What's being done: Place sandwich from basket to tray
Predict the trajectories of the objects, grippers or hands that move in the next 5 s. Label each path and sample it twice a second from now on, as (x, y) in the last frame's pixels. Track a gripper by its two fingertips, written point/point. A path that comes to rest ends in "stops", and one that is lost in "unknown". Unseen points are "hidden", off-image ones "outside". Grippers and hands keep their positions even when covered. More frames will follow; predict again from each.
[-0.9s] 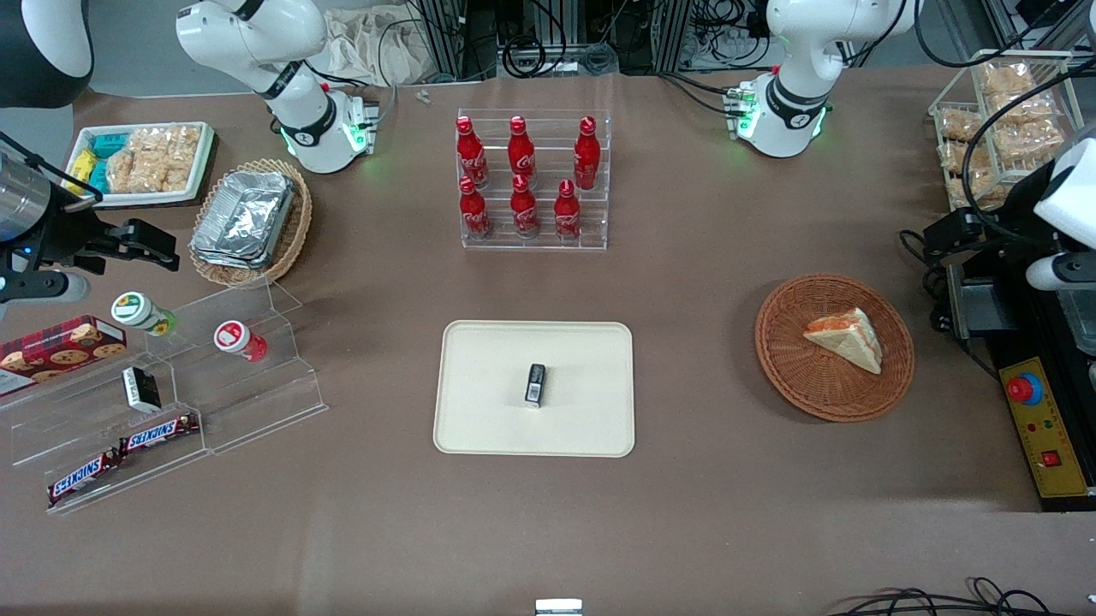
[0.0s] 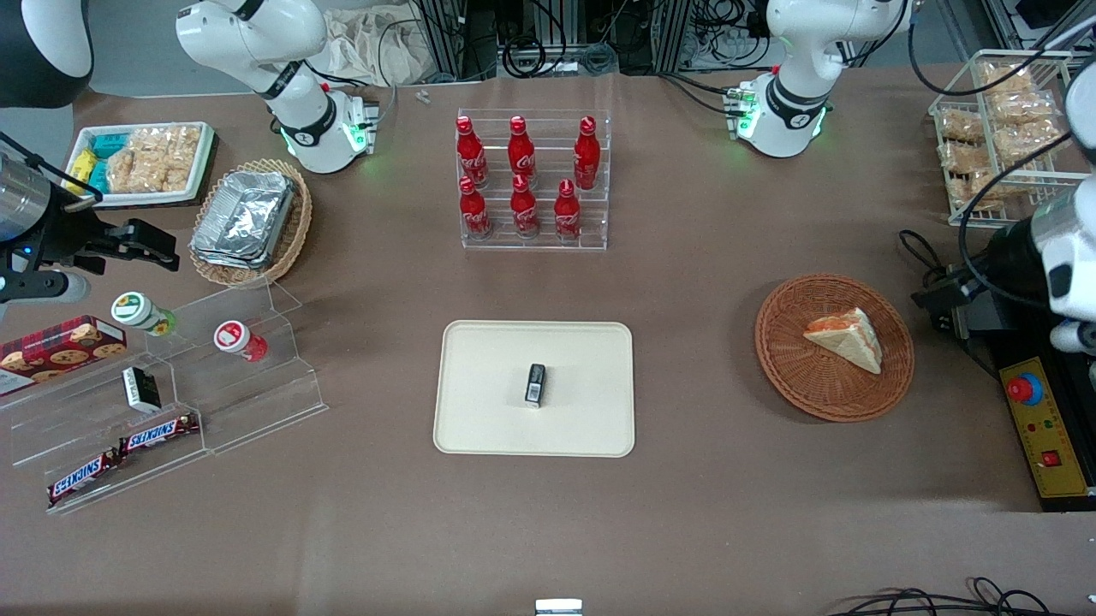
triangular sandwich: (848, 337) (848, 337) (848, 337) (852, 337) (857, 337) (771, 343) (675, 350) (617, 370) (607, 375) stops
right gripper: (915, 296)/(928, 315) (895, 306)/(899, 330) (876, 316)/(870, 346) (872, 323)/(862, 349) (876, 326)/(865, 348) (779, 339)/(782, 352) (670, 352)/(690, 357) (607, 375)/(629, 379) (595, 380)/(619, 383) (591, 377)/(625, 380) (738, 352)/(774, 358)

